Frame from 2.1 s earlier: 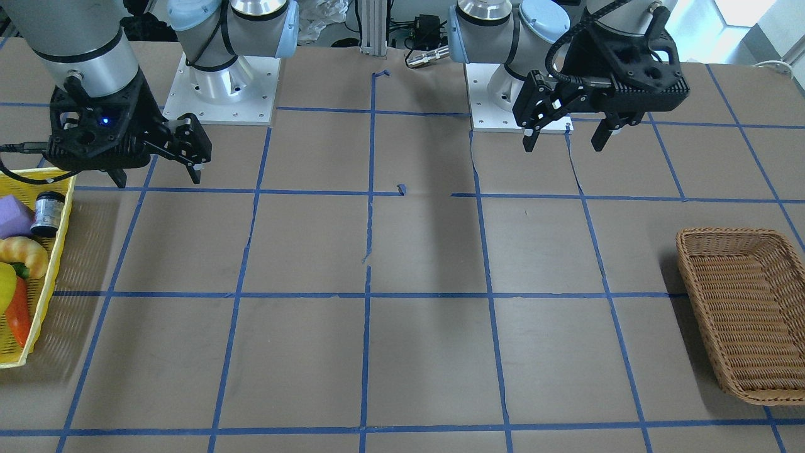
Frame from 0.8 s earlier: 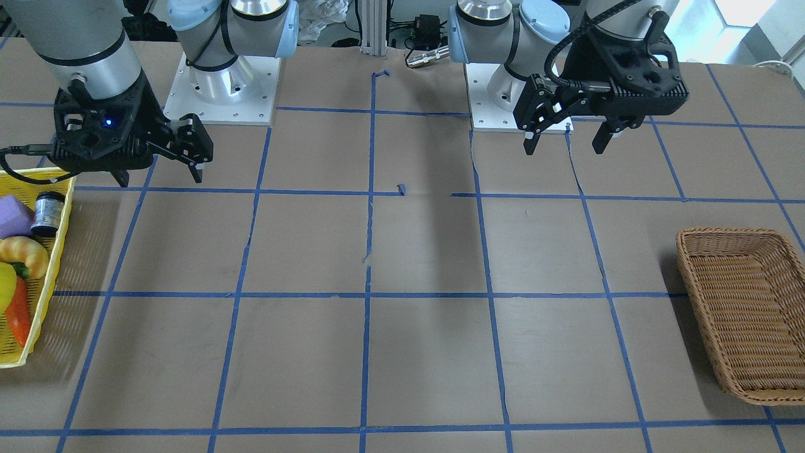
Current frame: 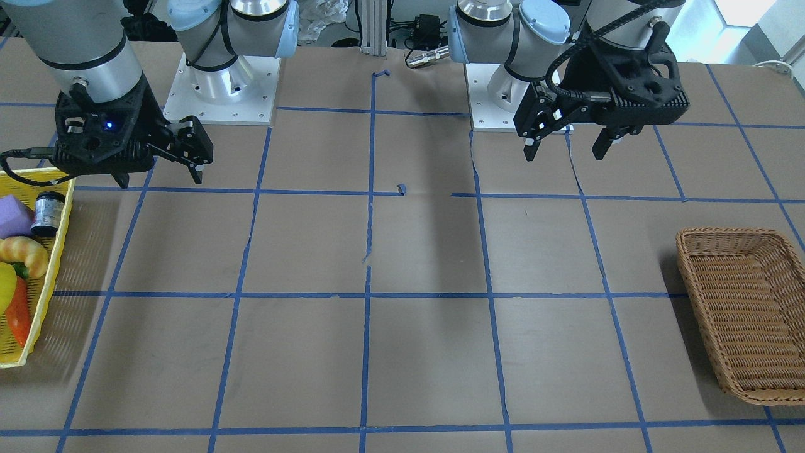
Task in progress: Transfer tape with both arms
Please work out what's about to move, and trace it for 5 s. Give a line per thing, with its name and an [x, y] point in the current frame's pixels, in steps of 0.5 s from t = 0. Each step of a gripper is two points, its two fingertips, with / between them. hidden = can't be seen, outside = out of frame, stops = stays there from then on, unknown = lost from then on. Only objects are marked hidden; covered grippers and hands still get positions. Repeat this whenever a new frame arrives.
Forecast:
yellow tape roll: [1, 288] [1, 288] [1, 288] [1, 288] [1, 288] [1, 288] [1, 286] [0, 285] [57, 290] [130, 297] [210, 303]
robot's left gripper: [593, 155]/[530, 157] [610, 155]/[545, 158] [607, 161]/[543, 164] [603, 162]/[538, 165] stops
robot's right gripper: [196, 179]/[129, 182] [198, 179]/[132, 182] [199, 183]/[133, 186] [118, 194]/[50, 195] outside outside outside outside outside [35, 274]/[20, 275] [260, 289]/[247, 288]

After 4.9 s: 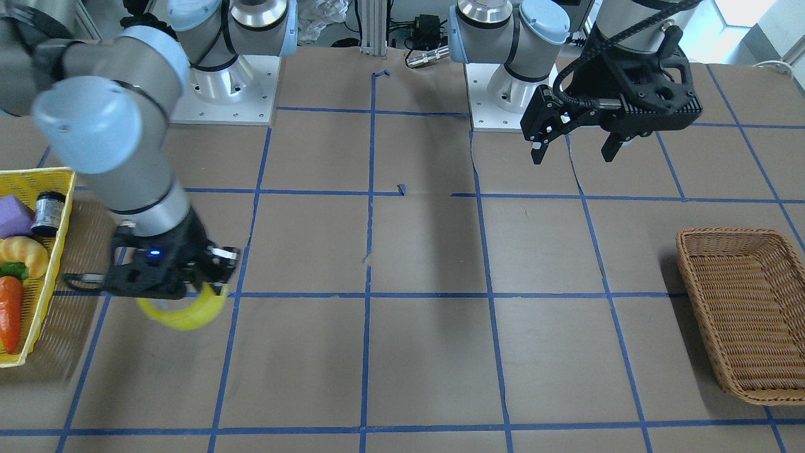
yellow tape roll: [182, 302] [282, 307] [354, 310] [367, 311] [372, 313] [372, 310] [372, 310] [371, 310] [370, 311] [383, 311] [519, 301]
robot's left gripper: [602, 157]/[538, 160] [603, 156]/[539, 159] [605, 156]/[541, 158] [606, 155]/[542, 157] [607, 159]/[543, 162] [558, 220]/[498, 223] [456, 276]/[402, 280] [427, 303]/[384, 308] [412, 306]/[378, 309] [403, 308]/[393, 308] [496, 306]/[484, 307]
robot's right gripper: [206, 288]/[193, 287] [345, 293]/[333, 291] [385, 310]/[375, 307] [397, 310]/[383, 307] [370, 311]/[320, 298] [205, 268]/[142, 258] [170, 225]/[103, 219] [174, 212]/[107, 207] [173, 210]/[104, 207] stops

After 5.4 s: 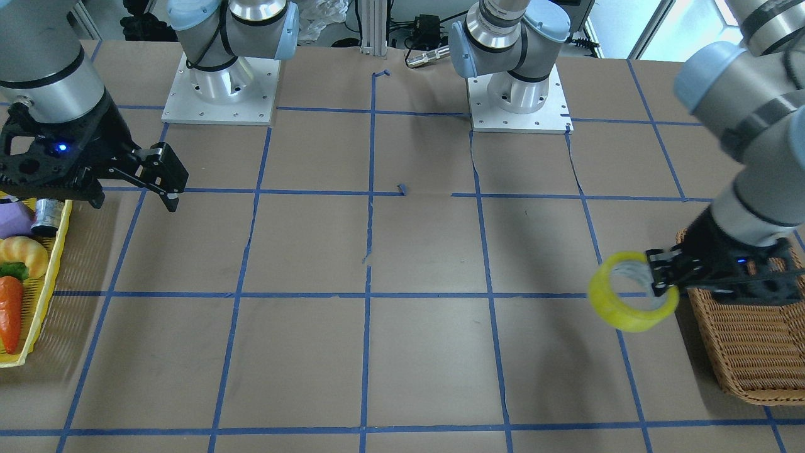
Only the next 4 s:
yellow tape roll: [633, 292] [729, 272] [761, 274] [753, 291] [745, 308] stops
robot's left gripper: [664, 291]/[651, 290] [794, 255]/[782, 254] [791, 294]/[780, 292] [778, 311]/[766, 309] outside/[763, 291] [738, 263]/[688, 258] [613, 197]/[559, 204] [573, 164]/[515, 174] [576, 158]/[515, 167]
robot's right gripper: [171, 206]/[102, 202] [172, 206]/[103, 202] [172, 206]/[103, 202] [172, 204]/[104, 200] [208, 190]/[139, 190] [191, 179]/[118, 174] [197, 166]/[124, 163] [223, 156]/[154, 157] [224, 152]/[157, 153]

